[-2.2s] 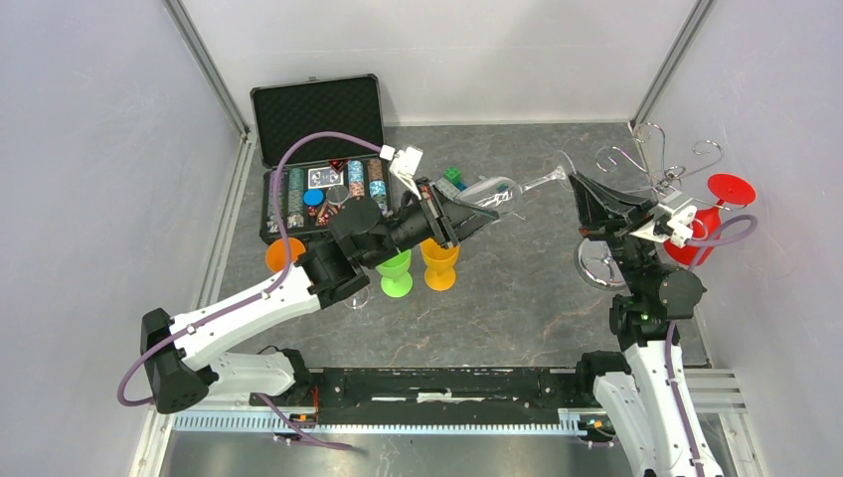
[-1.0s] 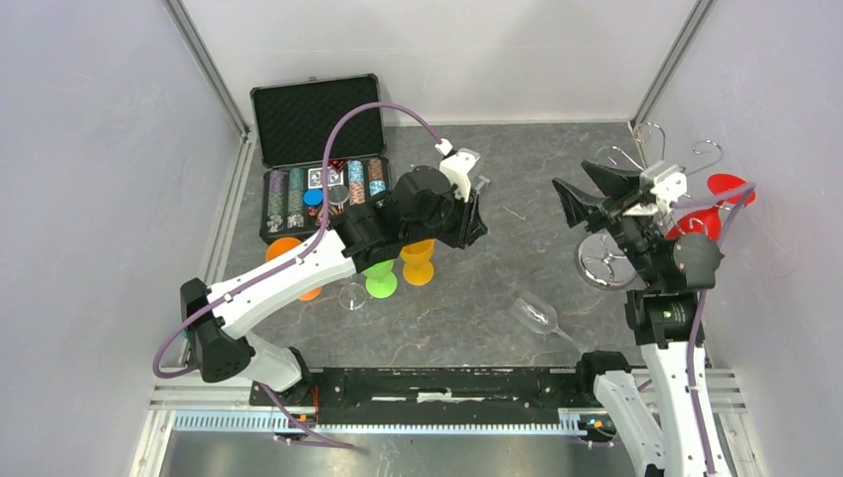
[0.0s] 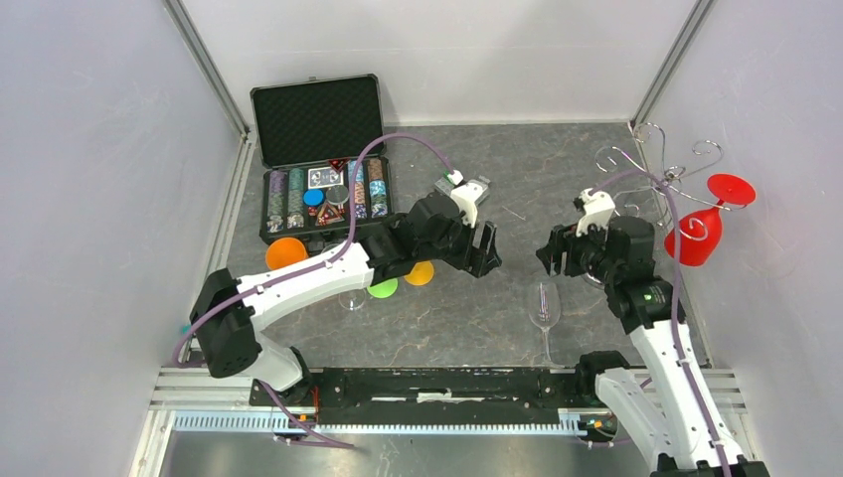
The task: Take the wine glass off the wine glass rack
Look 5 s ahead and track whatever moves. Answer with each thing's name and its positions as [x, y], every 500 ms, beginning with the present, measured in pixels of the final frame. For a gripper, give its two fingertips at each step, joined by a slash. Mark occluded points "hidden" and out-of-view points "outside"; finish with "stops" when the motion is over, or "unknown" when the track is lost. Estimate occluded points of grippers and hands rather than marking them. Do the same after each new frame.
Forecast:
clear wine glass: [545, 315] [544, 315] [543, 315] [543, 316] [544, 319] [532, 314] [507, 266] [499, 256] [485, 258] [478, 264] [473, 263]
robot's left gripper: [473, 246]/[499, 262] [462, 236]/[494, 252] [455, 232]/[488, 247] [447, 229]/[482, 242] [446, 230]/[480, 243] [441, 222]/[476, 235] [451, 202]/[485, 217] [442, 213]/[474, 224] [457, 222]/[476, 231] [481, 246]/[482, 247] [474, 244]/[474, 244]
robot's right gripper: [537, 251]/[561, 244] [523, 280]/[557, 272] [522, 306]/[557, 299] [525, 329]/[555, 324] [535, 340]/[543, 339] [531, 338]/[531, 338] [503, 283]/[503, 283] [498, 272]/[498, 272] [483, 276]/[483, 276] [477, 281]/[477, 281] [475, 283]/[495, 262]

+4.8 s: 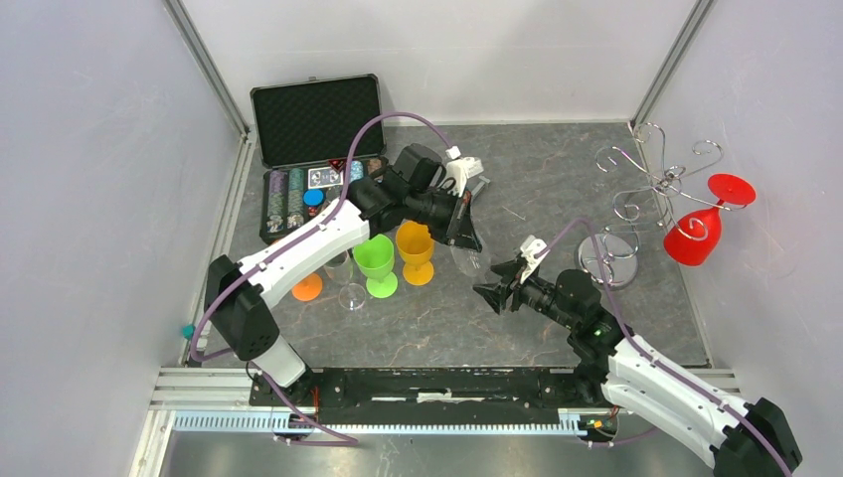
clear wine glass: [476, 266] [467, 255] [458, 245] stops
robot's left gripper: [479, 248]/[479, 248] [480, 232]/[480, 232] [470, 238]/[475, 241] [463, 225]/[490, 241] [430, 196]/[466, 215] [395, 194]/[434, 210] [399, 197]/[436, 214] [415, 206]/[451, 222] stops
robot's right gripper: [474, 285]/[488, 269] [483, 269]/[502, 251] [494, 261]/[513, 238] [517, 230]/[549, 207] [536, 168]/[585, 152] [656, 94]/[716, 96] [717, 169]/[775, 169] [702, 197]/[746, 190] [716, 186]/[735, 182] [702, 185]/[732, 179] [711, 182]/[732, 176]

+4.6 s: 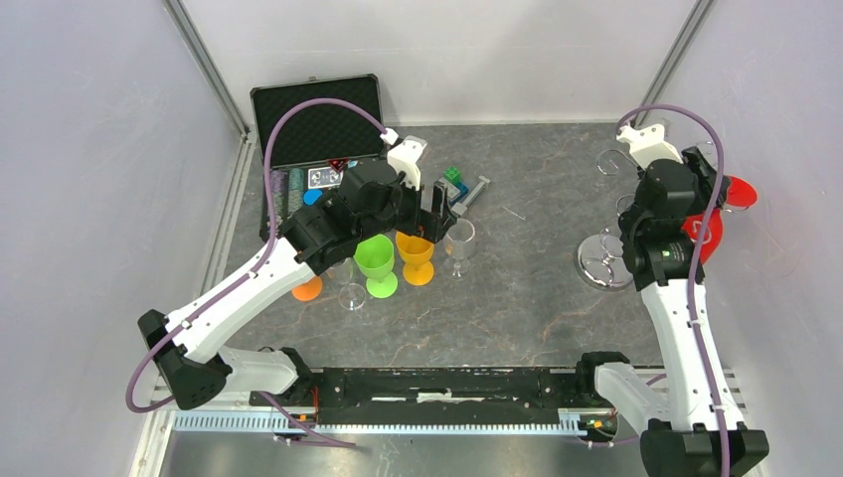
red wine glass: [711, 220] [711, 218] [711, 216] [715, 213] [721, 213] [721, 212] [718, 206] [721, 203] [723, 203] [724, 203] [728, 208]
robot's right gripper: [702, 185]/[728, 179] [711, 181]/[732, 175] [704, 190]/[731, 181] [711, 187]/[729, 181] [720, 185]/[728, 182] [722, 191]/[734, 188] [732, 190]/[732, 190] [733, 193]/[733, 193] [709, 189]/[709, 189] [726, 186]/[726, 186] [744, 197]/[744, 197]

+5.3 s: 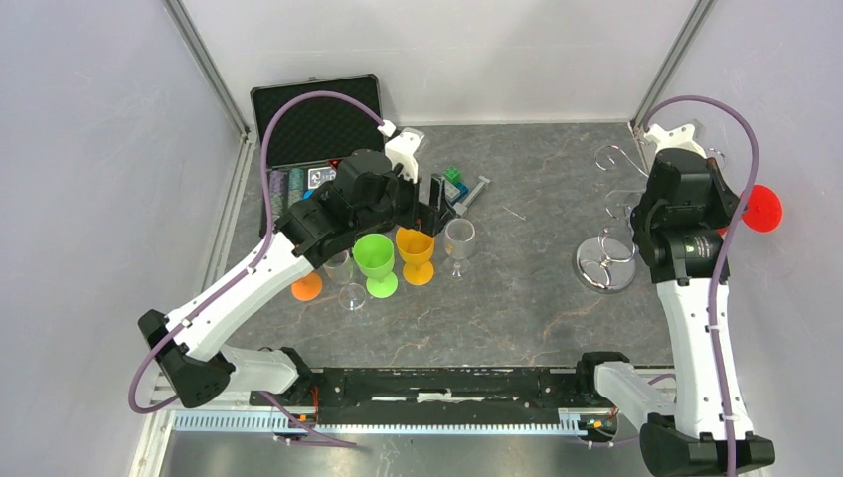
red wine glass: [731, 212] [709, 205] [696, 196] [710, 191] [729, 185] [776, 179] [777, 129] [695, 112] [577, 132] [515, 144] [508, 147]
robot's left gripper: [417, 196]/[453, 212] [420, 194]/[455, 209] [419, 192]/[455, 207] [421, 190]/[457, 205] [420, 190]/[456, 204] [421, 190]/[457, 204] [427, 188]/[462, 203] [422, 178]/[457, 193] [422, 165]/[452, 186] [473, 165]/[491, 176] [492, 159]/[492, 159]
robot's right gripper: [744, 204]/[744, 204] [717, 205]/[717, 205] [701, 182]/[701, 182] [710, 172]/[710, 172] [744, 172]/[744, 172] [807, 160]/[807, 160] outside [765, 88]/[765, 88] [609, 118]/[609, 118] [575, 135]/[575, 135] [560, 139]/[560, 139]

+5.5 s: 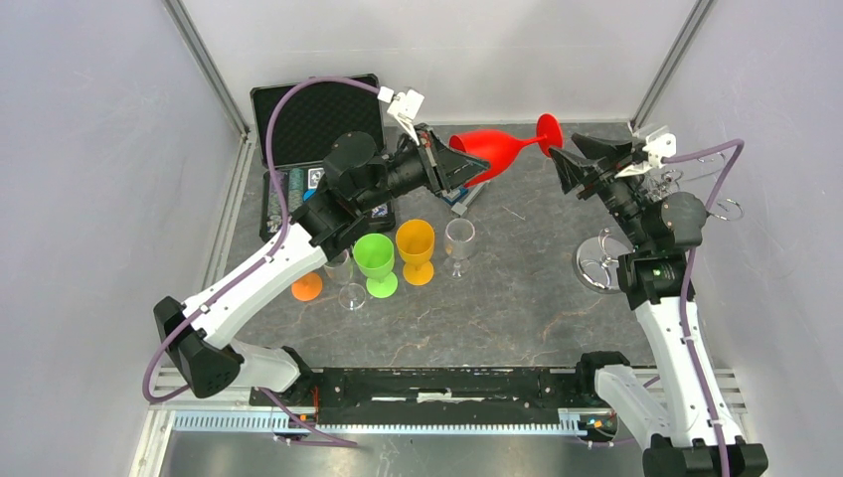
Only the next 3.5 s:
red wine glass: [501, 150] [500, 181] [501, 223] [497, 247] [497, 254] stops
robot's left gripper: [489, 163]/[489, 163] [504, 199]/[504, 199] [509, 239]/[509, 239] [505, 260]/[505, 260] [501, 254]/[514, 265] [488, 213]/[523, 240] [337, 180]/[387, 197] [217, 208]/[265, 209]
robot's right gripper: [552, 146]/[572, 135] [575, 151]/[604, 136] [646, 156]/[679, 159] [651, 161]/[683, 166] [649, 163]/[681, 169] [646, 163]/[678, 169] [650, 161]/[703, 166] [695, 184]/[756, 207]

